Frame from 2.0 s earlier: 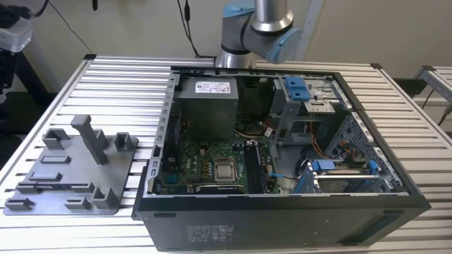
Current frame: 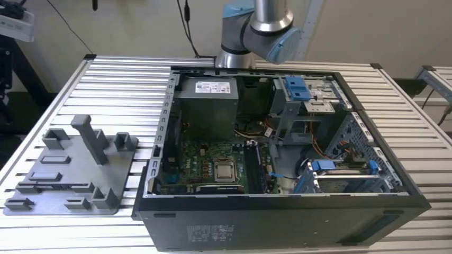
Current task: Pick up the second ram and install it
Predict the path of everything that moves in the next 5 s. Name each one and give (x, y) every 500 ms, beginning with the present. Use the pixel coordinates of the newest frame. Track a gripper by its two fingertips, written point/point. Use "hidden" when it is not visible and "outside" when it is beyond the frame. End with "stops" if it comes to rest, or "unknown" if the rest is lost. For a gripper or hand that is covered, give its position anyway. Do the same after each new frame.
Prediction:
gripper: (8, 124)/(7, 124) (10, 124)/(9, 125) (10, 125)/(10, 125) (10, 125)/(10, 125) (10, 125)/(10, 125) (12, 122)/(7, 128) (14, 119)/(5, 131) (15, 117)/(3, 133) (15, 117)/(3, 133) (16, 116)/(4, 131) (17, 113)/(5, 129)

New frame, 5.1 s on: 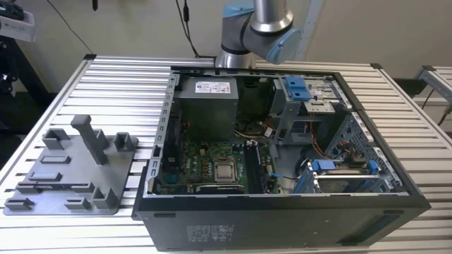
gripper: (16, 114)/(5, 129) (16, 114)/(5, 130) (18, 117)/(7, 132) (20, 120)/(10, 135) (22, 122)/(11, 138) (22, 123)/(12, 138) (23, 126)/(13, 141) (24, 129)/(14, 144) (24, 130)/(14, 145) (26, 132)/(16, 147) (27, 134)/(18, 149)

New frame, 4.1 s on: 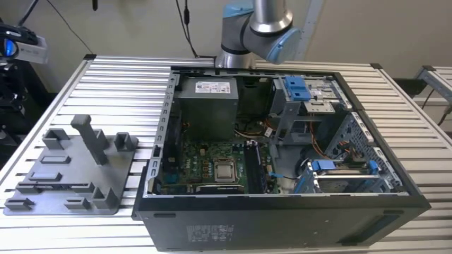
gripper: (24, 130)/(15, 145) (26, 132)/(16, 147) (28, 134)/(18, 149) (30, 136)/(20, 151) (32, 136)/(23, 151) (34, 139)/(25, 154) (36, 141)/(27, 156) (37, 144)/(29, 158) (38, 146)/(30, 160) (38, 148)/(31, 162) (40, 150)/(33, 165)

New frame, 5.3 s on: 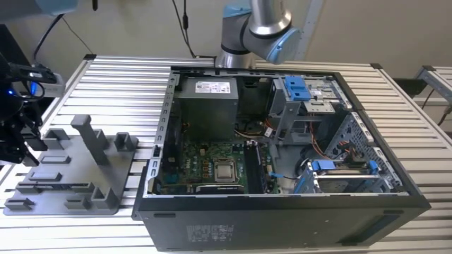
gripper: (41, 152)/(34, 166) (43, 154)/(36, 169) (44, 158)/(38, 172) (45, 161)/(39, 176) (46, 164)/(40, 179) (47, 168)/(42, 182) (49, 170)/(43, 185) (50, 172)/(45, 187) (51, 175)/(46, 189) (52, 177)/(47, 191) (54, 178)/(49, 193)

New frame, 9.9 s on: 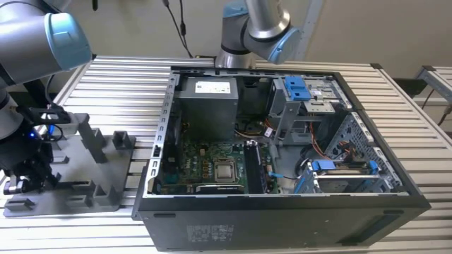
RAM stick: (54, 186) (53, 185) (52, 184) (50, 182) (48, 180) (47, 177) (45, 175) (43, 173) (42, 171) (40, 169) (38, 167)
gripper: (53, 186)/(52, 188) (53, 186)/(52, 188) (52, 185)/(51, 187) (49, 182)/(48, 184) (46, 180)/(46, 181) (44, 178)/(44, 179) (43, 176)/(42, 178) (41, 174)/(40, 176) (39, 172)/(38, 174) (36, 170)/(36, 171) (34, 167)/(33, 169)

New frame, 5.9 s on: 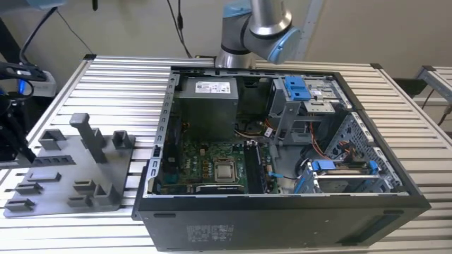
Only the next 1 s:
gripper: (30, 163)/(29, 164) (26, 159)/(26, 161) (23, 156)/(22, 157)

